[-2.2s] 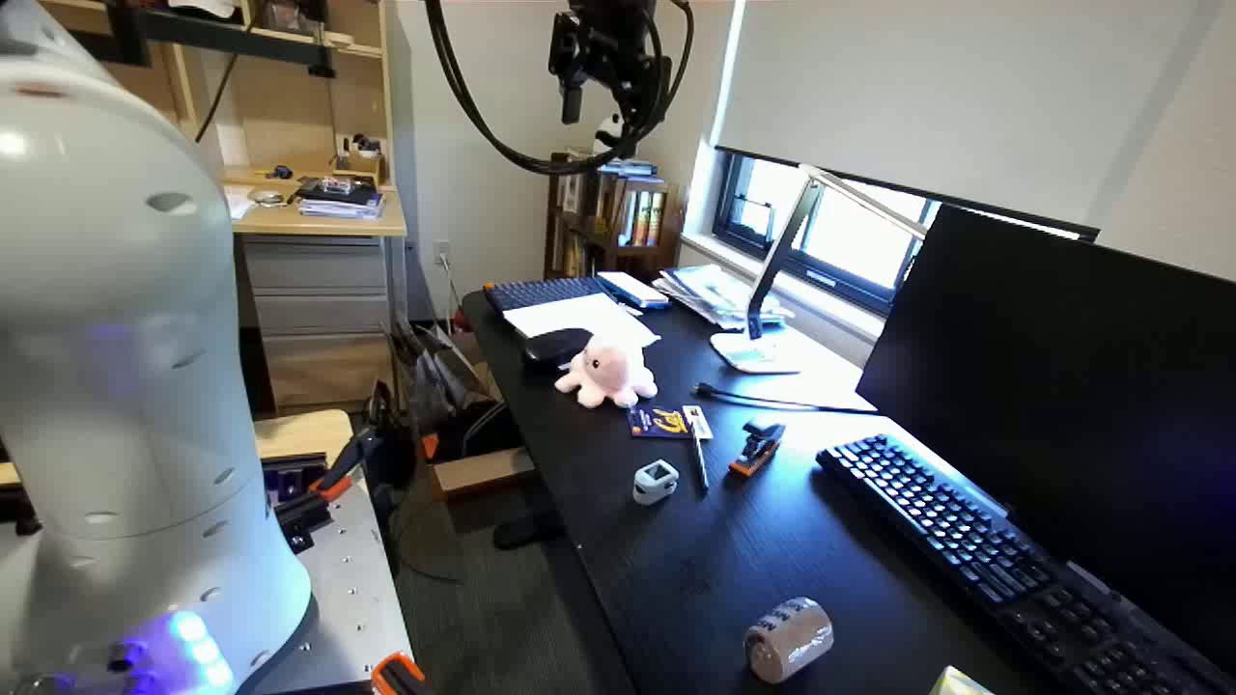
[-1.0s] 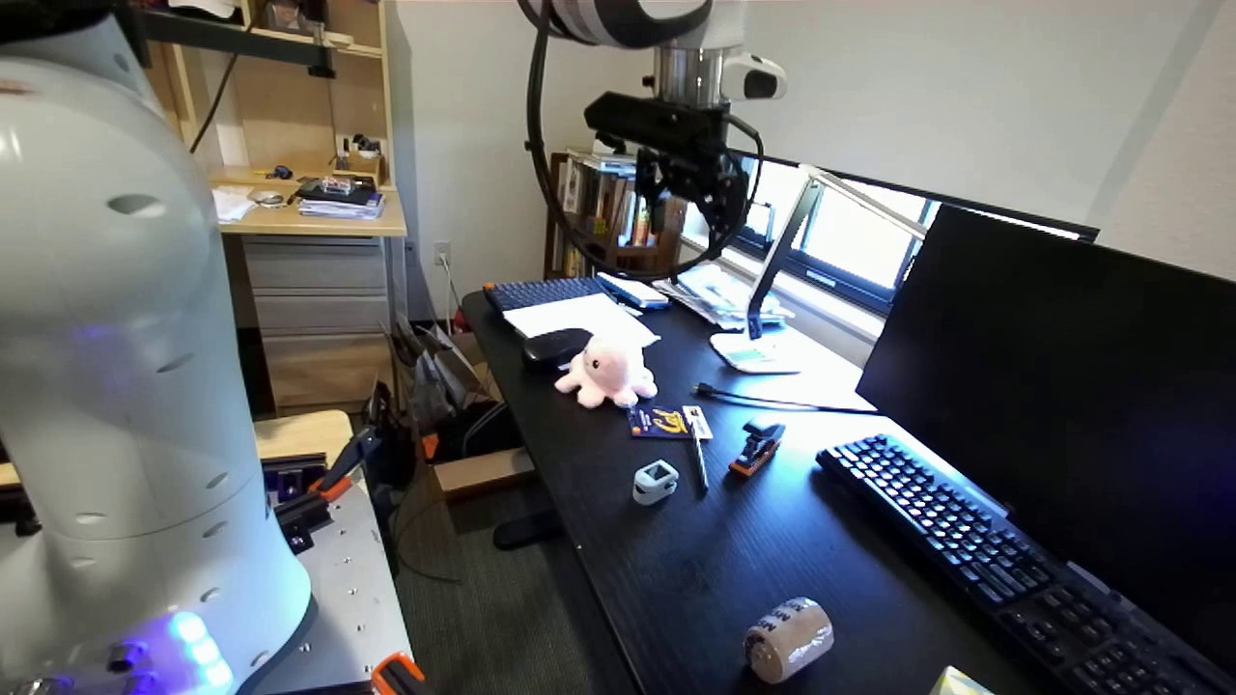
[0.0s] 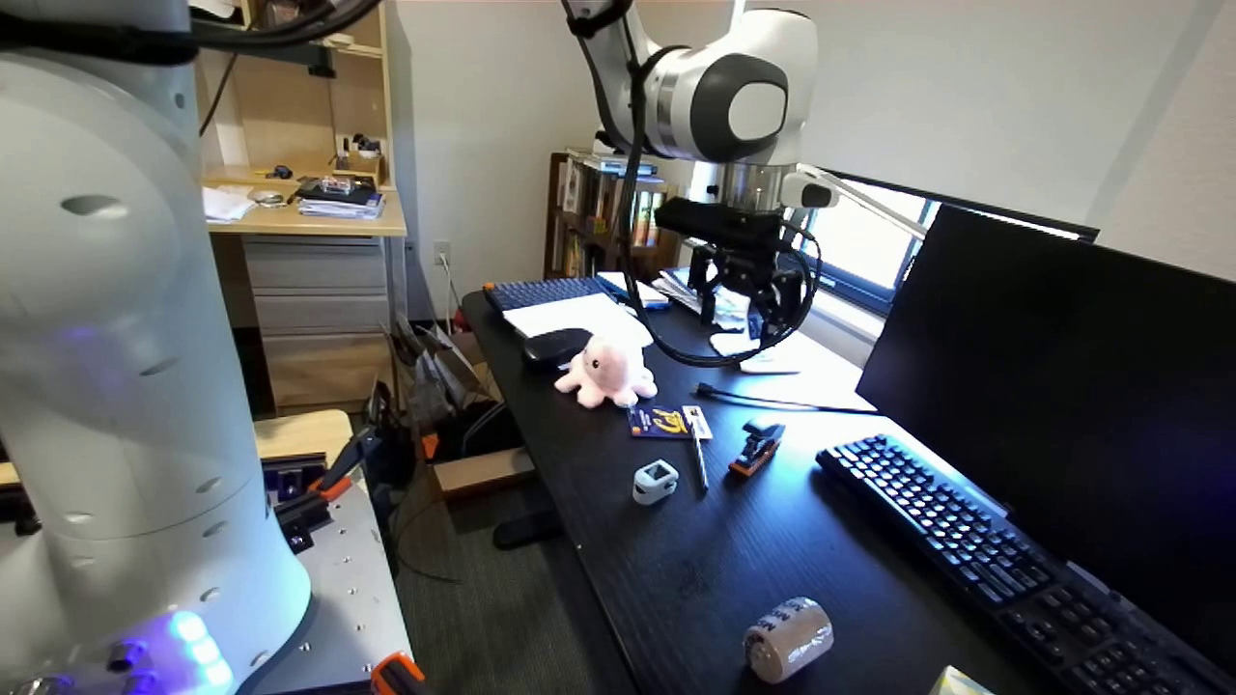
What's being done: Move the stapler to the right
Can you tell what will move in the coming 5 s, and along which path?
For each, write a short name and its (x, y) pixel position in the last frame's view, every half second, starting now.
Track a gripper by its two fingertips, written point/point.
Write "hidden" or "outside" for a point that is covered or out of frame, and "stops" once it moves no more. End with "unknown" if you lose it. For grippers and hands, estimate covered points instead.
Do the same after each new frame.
gripper: (763, 347)/(709, 325) (761, 370)/(710, 345) (771, 411)/(721, 384) (785, 430)/(737, 403) (782, 429)/(746, 409) (791, 429)/(777, 423) (786, 429)/(785, 429) (771, 423)/(770, 423) (751, 416)/(744, 413) (775, 415)/(744, 400) (798, 427)/(749, 402)

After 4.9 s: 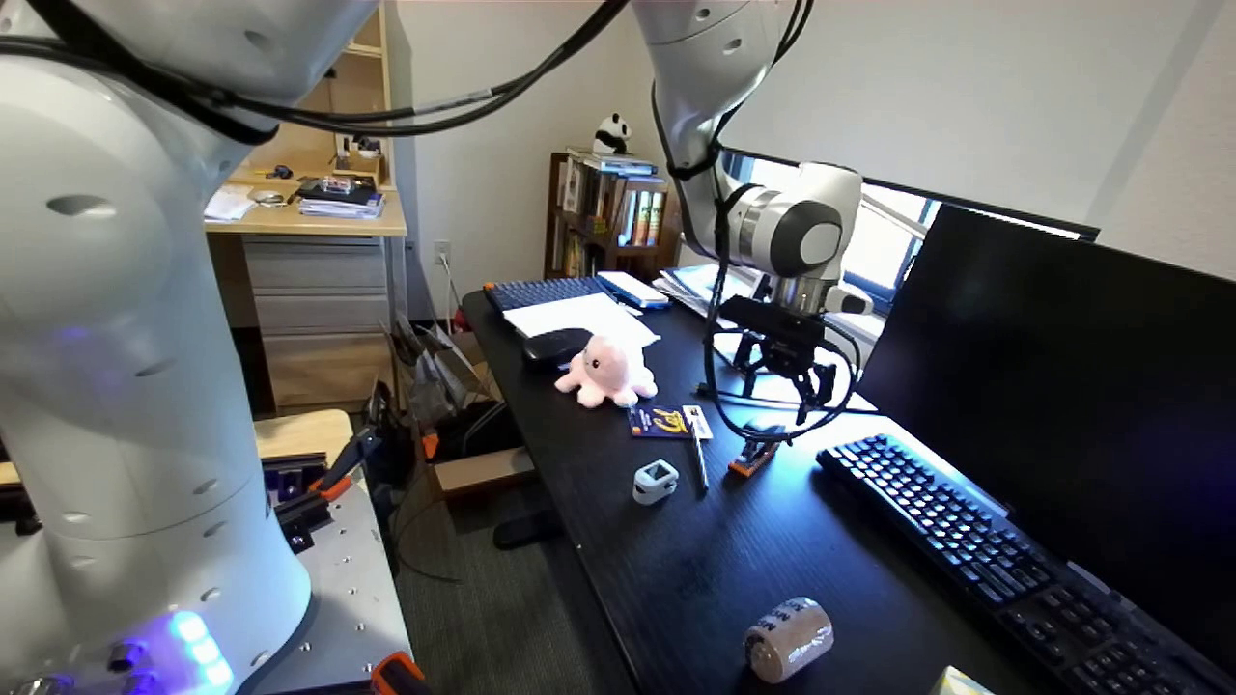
orange and black stapler: (757, 448) (757, 448) (755, 448) (765, 451) (808, 493) (860, 545) (889, 563) (890, 553) (886, 569) (879, 595) (873, 621)
gripper: (797, 423)/(749, 399) (785, 447)/(737, 420) (766, 450)/(739, 435) (765, 451)/(746, 439) (814, 471)/(795, 455) (854, 547)/(840, 524) (879, 561)/(868, 536) (880, 552)/(864, 526) (884, 573)/(864, 547) (921, 641)/(894, 609) (879, 648)/(850, 616)

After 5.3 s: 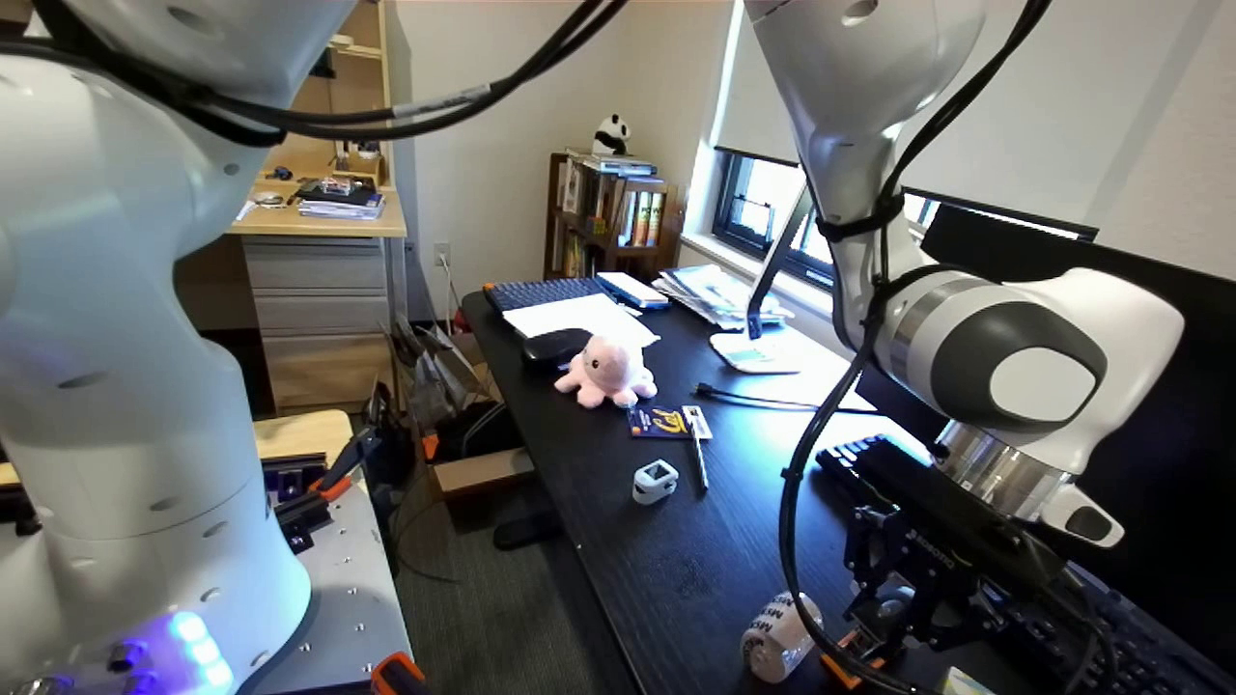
orange and black stapler: (869, 639) (895, 658) (921, 676) (940, 689) (929, 678) (917, 667) (913, 660) stops
gripper: (885, 654)/(854, 623) (891, 665)/(860, 633) outside/(890, 679) outside outside/(904, 692) (912, 689)/(885, 651) (915, 689)/(878, 640) (964, 693)/(891, 608) (1001, 600)/(937, 519) (966, 418)/(905, 366) (842, 329)/(798, 296)

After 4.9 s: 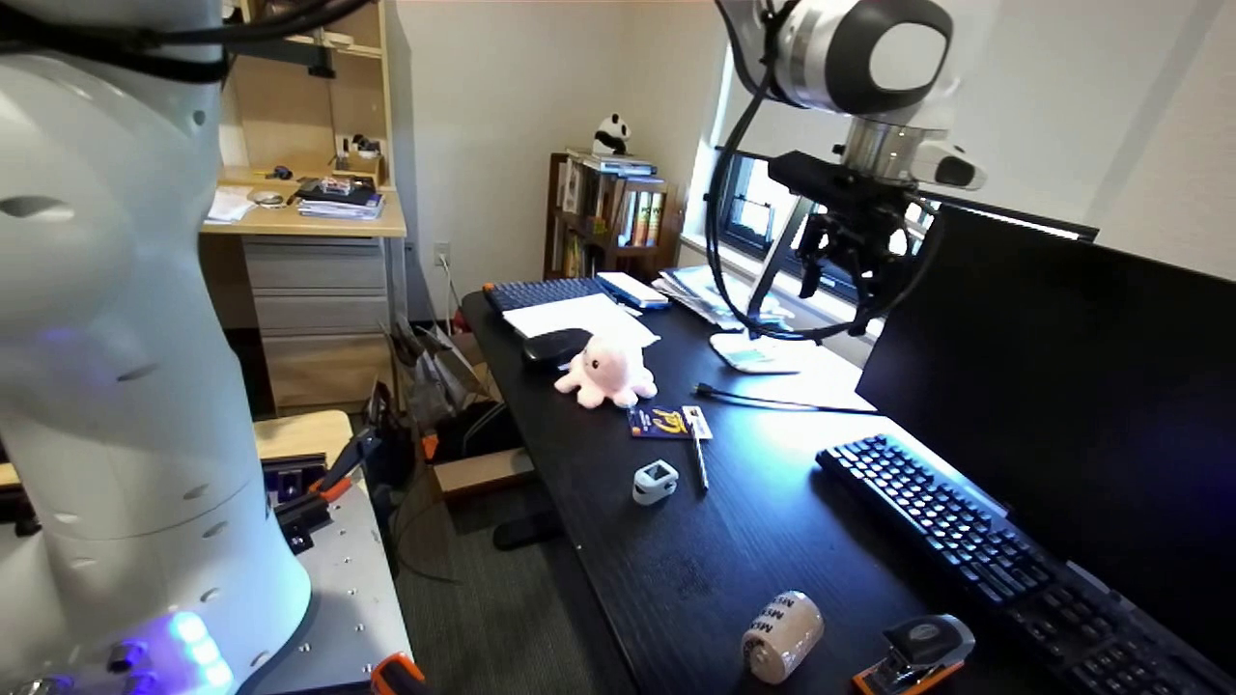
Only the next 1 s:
gripper: (857, 335)/(810, 301) (784, 308)/(753, 278) (745, 309)/(712, 280)

